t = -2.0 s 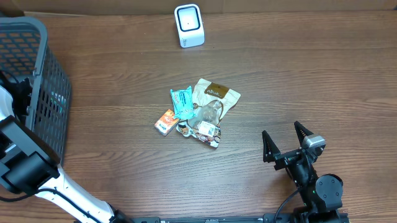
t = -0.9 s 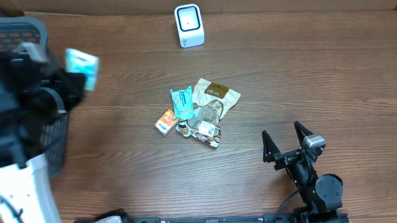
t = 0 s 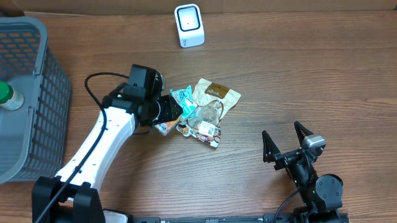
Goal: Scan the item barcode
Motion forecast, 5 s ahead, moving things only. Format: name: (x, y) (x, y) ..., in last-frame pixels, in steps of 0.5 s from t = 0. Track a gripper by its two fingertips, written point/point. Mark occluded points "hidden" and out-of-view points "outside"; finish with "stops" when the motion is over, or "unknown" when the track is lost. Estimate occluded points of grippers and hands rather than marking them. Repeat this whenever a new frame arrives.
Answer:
jar with green lid: (9, 97) hidden (9, 97) (9, 97) (9, 97) (9, 97) (9, 97) (8, 96) (5, 93) (0, 89) hidden
robot's left gripper: (166, 115)/(177, 112) (76, 66)/(94, 55) outside outside outside/(1, 89) outside/(13, 95) outside/(12, 86) outside/(12, 88) outside/(12, 89) outside (14, 42)/(27, 33)

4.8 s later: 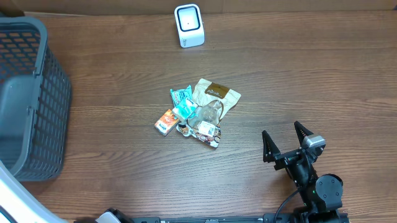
jar with green lid: hidden (112, 62) (158, 92) (157, 96) stops
robot's left gripper: outside (103, 67)/(117, 62) (148, 87)/(163, 86) (148, 91)/(162, 89) (144, 99)/(164, 97) (138, 89)/(161, 86) (73, 95)/(113, 88) (64, 95)/(100, 89) (67, 97)/(103, 90) stops
robot's right gripper: (265, 132)/(295, 123) (265, 132)/(295, 123) (265, 132)/(295, 123) (265, 132)/(295, 123) (265, 132)/(295, 123) (265, 132)/(295, 123) (265, 132)/(295, 123) (265, 132)/(295, 123) (265, 132)/(295, 123) (265, 132)/(295, 123) (253, 143)/(278, 126)

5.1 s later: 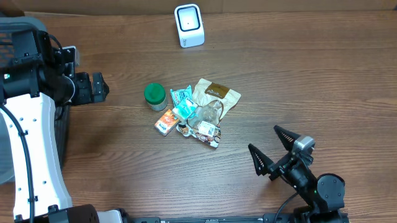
beige and brown snack pouch: (208, 113) (208, 113) (208, 113) (209, 112) (209, 111) (210, 106) (212, 99) stops
robot's right gripper: (250, 146)/(274, 128) (243, 143)/(262, 126) (213, 140)/(228, 130) (177, 133)/(198, 130) (183, 127)/(196, 126) (193, 135)/(210, 134) (207, 109)/(226, 105) (190, 101)/(210, 102) (189, 100)/(208, 101) (190, 107)/(199, 108) (193, 108)/(200, 110)

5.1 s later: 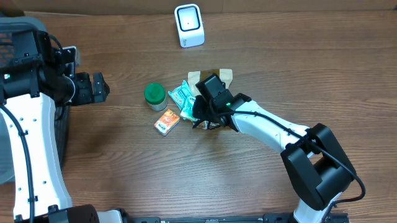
small teal tissue pack: (189, 109) (187, 110) (185, 111) (184, 111) (184, 110) (185, 107) (192, 93) (213, 85) (205, 97) (197, 109) (205, 12)
robot's right gripper: (194, 110)/(203, 112) (191, 113)/(200, 116) (188, 115)/(200, 119) (181, 115)/(194, 119) (182, 118)/(190, 121) (184, 123)/(185, 123) (192, 110)/(192, 110) (217, 102)/(217, 102) (216, 103)/(216, 103) (200, 121)/(200, 121) (206, 28)/(207, 28)

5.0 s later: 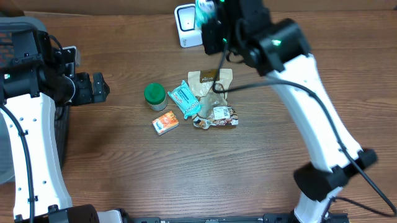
small teal tissue pack: (205, 12) hidden hidden (194, 19) hidden hidden hidden (305, 123) stops
robot's right gripper: (206, 28)/(207, 28) (201, 3)/(202, 3) (202, 18)/(202, 17) (206, 23)/(206, 22) (211, 21)/(212, 20) (276, 56)/(278, 56) (299, 98)/(300, 98) (285, 110)/(306, 119) (240, 97)/(256, 101) (189, 105)/(206, 104) (198, 119)/(216, 120)

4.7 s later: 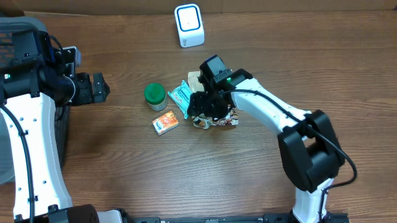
jar with green lid: (156, 97) (156, 97) (156, 97) (156, 97) (156, 97) (156, 97) (156, 97) (156, 97) (156, 97) (153, 97) (144, 97)
teal wipes packet: (184, 99) (185, 99) (185, 99) (185, 99) (186, 99) (186, 100) (185, 101) (185, 101) (185, 101) (179, 101) (165, 100)
small orange pack: (166, 123) (166, 123) (166, 123) (166, 123) (166, 123) (166, 123) (166, 123) (166, 123) (166, 123) (161, 124) (151, 127)
beige and brown snack pouch: (212, 99) (224, 97) (236, 95) (238, 95) (238, 99) (238, 105) (238, 109) (238, 109) (235, 109) (215, 111) (187, 113)
robot's right gripper: (189, 114)/(206, 115) (213, 120)/(233, 122) (247, 107)/(270, 110) (232, 55)/(252, 60) (212, 74)/(232, 77) (190, 116)/(210, 111) (203, 106)/(222, 104) (253, 85)/(272, 92) (251, 99)/(263, 104) (222, 103)/(230, 106) (196, 109)/(203, 110)

